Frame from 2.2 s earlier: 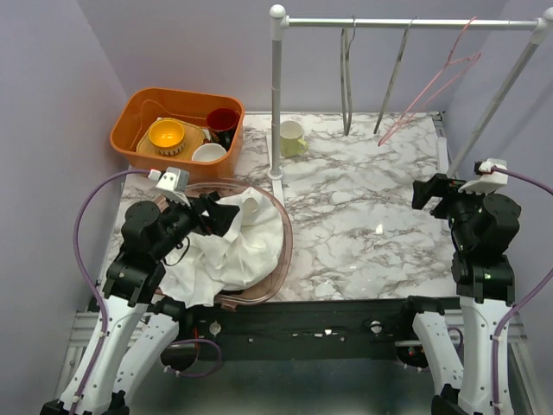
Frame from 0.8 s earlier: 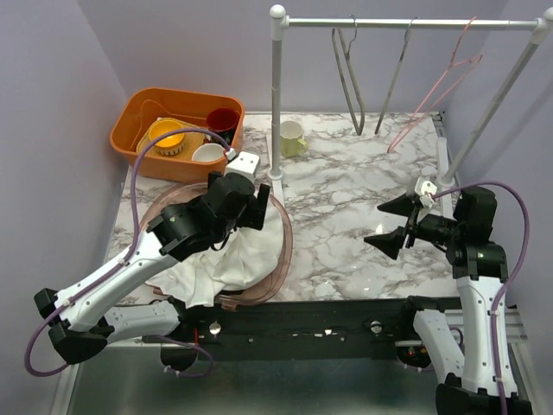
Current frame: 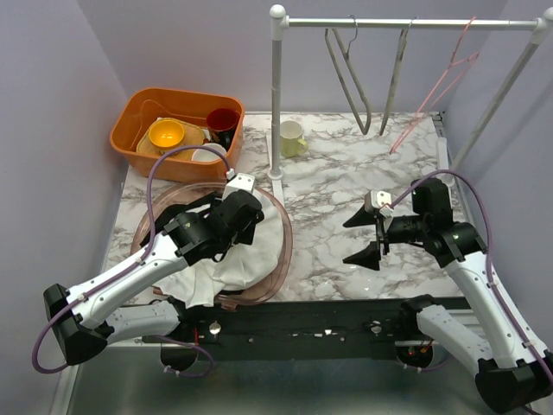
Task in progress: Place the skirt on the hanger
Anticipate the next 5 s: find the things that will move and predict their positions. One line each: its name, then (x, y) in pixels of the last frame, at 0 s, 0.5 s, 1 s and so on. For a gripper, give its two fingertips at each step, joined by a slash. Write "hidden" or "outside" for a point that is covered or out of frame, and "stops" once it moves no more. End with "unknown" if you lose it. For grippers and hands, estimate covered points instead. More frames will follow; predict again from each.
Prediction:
white skirt: (223, 249) (223, 249) (223, 249) (224, 250) (225, 251) (231, 249) (236, 247) (237, 247) (237, 247) (236, 247) (246, 245)
robot's left gripper: (227, 223)/(248, 228) (221, 231)/(228, 232) (219, 225)/(219, 225) (215, 216)/(215, 216) (219, 206)/(219, 206) (227, 193)/(227, 193) (227, 180)/(227, 180) (244, 215)/(264, 227) (242, 228)/(266, 241) (246, 233)/(270, 246) (244, 232)/(267, 247)
robot's right gripper: (343, 259)/(343, 227) (319, 264)/(313, 231) (277, 236)/(278, 205) (246, 219)/(256, 193) (258, 215)/(272, 191) (288, 196)/(299, 177) (318, 204)/(327, 188) (309, 238)/(309, 207) (307, 233)/(303, 201) (306, 230)/(302, 199) (301, 213)/(301, 213)

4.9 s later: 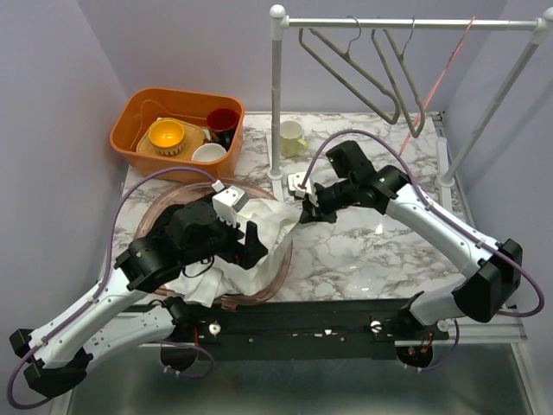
white skirt: (235, 248) (292, 239) (354, 250) (361, 252) (361, 252) (361, 252) (357, 252) (353, 258) stops
robot's left gripper: (244, 236)/(268, 250) (254, 198)/(276, 222) (299, 206)/(317, 228) (325, 244)/(344, 262) (334, 248)/(359, 263) (338, 260)/(340, 261) (336, 233)/(336, 233) (343, 236)/(343, 236) (333, 226)/(333, 226) (328, 217)/(328, 217) (321, 222)/(321, 222)
robot's right gripper: (300, 221)/(300, 221) (372, 176)/(372, 176) (381, 201)/(381, 201) (384, 213)/(384, 213) (381, 215)/(381, 215) (382, 215)/(385, 213) (376, 230)/(395, 210) (364, 227)/(383, 207) (376, 218)/(400, 204) (404, 205)/(431, 196) (414, 212)/(443, 200)

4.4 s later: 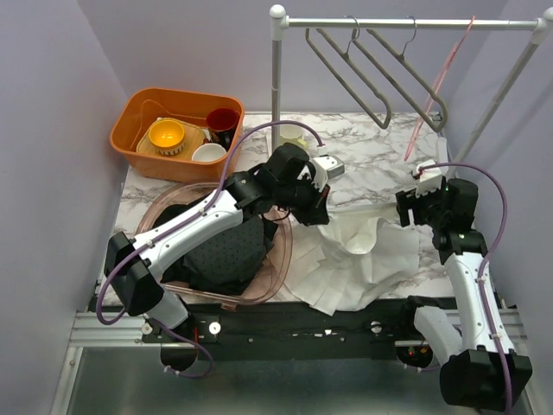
grey hanger: (404, 76) (404, 76) (404, 76) (404, 76) (404, 76) (403, 76) (402, 74) (404, 81) (418, 115) (432, 148) (426, 212)
robot's left gripper: (328, 220)/(328, 220) (323, 216)/(323, 216) (320, 229)/(320, 229) (322, 230)/(322, 230) (323, 230)/(323, 230) (323, 230)/(323, 230) (323, 230)/(323, 230) (323, 231)/(323, 231) (323, 231)/(323, 231) (323, 230)/(323, 230) (319, 224)/(319, 224)
robot's right gripper: (399, 207)/(425, 198) (416, 209)/(445, 198) (423, 197)/(456, 181) (435, 149)/(470, 127) (418, 96)/(448, 79) (408, 82)/(428, 72) (400, 73)/(406, 70) (403, 70)/(403, 70) (416, 83)/(416, 83) (439, 140)/(439, 140) (434, 215)/(434, 215)

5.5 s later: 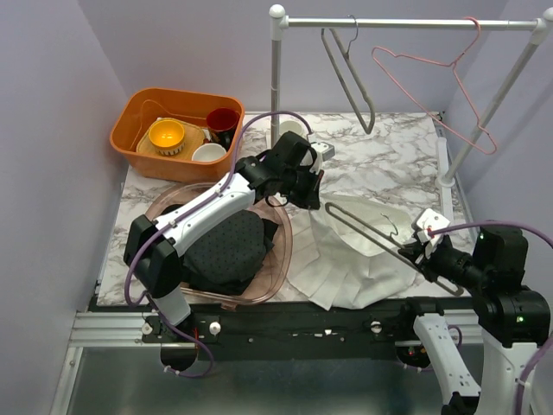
white skirt: (353, 252) (349, 252) (344, 252) (338, 245) (334, 236) (334, 232) (334, 232) (334, 232) (335, 232) (327, 239) (326, 245)
grey hanger: (393, 246) (384, 246) (374, 230) (370, 224) (370, 220) (363, 220) (360, 220) (363, 218) (366, 216) (366, 218) (361, 224)
robot's left gripper: (319, 206)/(319, 206) (318, 208)/(318, 208) (329, 215)/(329, 215) (335, 203)/(335, 203) (351, 203)/(351, 203) (329, 206)/(348, 218) (293, 218)/(318, 235) (313, 218)/(314, 219) (354, 221)/(354, 221) (359, 237)/(368, 247) (302, 200)/(315, 236)
robot's right gripper: (401, 247)/(401, 247) (390, 246)/(390, 246) (379, 227)/(379, 227) (386, 223)/(386, 223) (379, 221)/(379, 221) (373, 220)/(373, 220) (371, 217)/(371, 217) (372, 217)/(372, 217) (379, 212)/(379, 212) (377, 216)/(377, 216) (372, 224)/(372, 224)

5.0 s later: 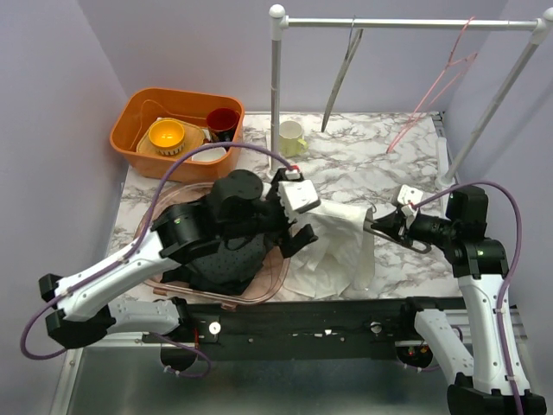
white skirt: (327, 245) (325, 255) (325, 257) (321, 254) (322, 254) (324, 252) (328, 252) (328, 250) (313, 253) (302, 262) (301, 260)
grey hanger: (362, 223) (352, 234) (350, 234) (341, 232) (334, 215) (335, 202) (330, 210) (328, 215) (318, 219) (309, 218) (308, 205)
robot's left gripper: (305, 202)/(319, 237) (322, 213)/(322, 249) (335, 233)/(334, 248) (331, 240)/(331, 240) (320, 230)/(320, 230) (322, 222)/(322, 222) (311, 226)/(311, 226) (308, 229)/(308, 229) (296, 241)/(296, 241) (290, 238)/(290, 238) (292, 222)/(292, 222)
robot's right gripper: (372, 223)/(372, 223) (369, 237)/(369, 237) (368, 240)/(368, 240) (367, 235)/(369, 220) (370, 232)/(384, 207) (367, 235)/(378, 220) (387, 207)/(387, 207) (390, 196)/(390, 196) (405, 186)/(405, 186) (376, 213)/(389, 202) (364, 237)/(369, 220)

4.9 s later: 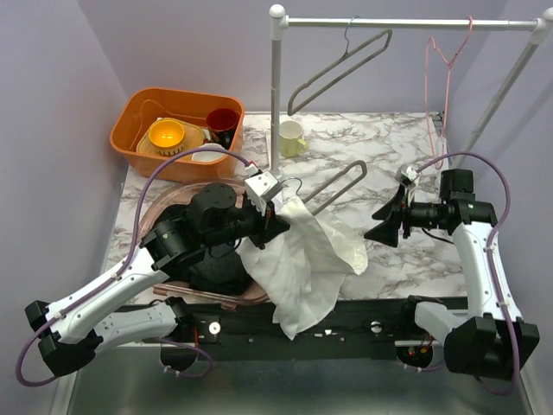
white skirt: (301, 261) (302, 256) (303, 251) (308, 248) (316, 244) (329, 241) (336, 242) (343, 244) (344, 253) (344, 258) (343, 260)
grey hanger: (307, 207) (310, 201) (314, 195) (319, 207) (325, 218) (336, 220) (339, 224) (339, 228) (339, 236) (341, 241) (343, 243)
robot's left gripper: (289, 225)/(289, 225) (297, 217)/(297, 217) (298, 215)/(298, 215) (297, 234)/(297, 234) (301, 223)/(301, 223) (314, 229)/(314, 229) (316, 226)/(316, 226) (322, 230)/(322, 230) (325, 244)/(325, 244) (322, 247)/(322, 247) (329, 247)/(329, 247)
robot's right gripper: (365, 234)/(372, 217) (354, 236)/(360, 221) (356, 223)/(357, 221) (389, 197)/(389, 197) (402, 185)/(402, 185) (414, 181)/(414, 181) (413, 203)/(413, 203) (383, 247)/(386, 238) (393, 240)/(407, 207) (386, 248)/(394, 218) (379, 255)/(383, 228)

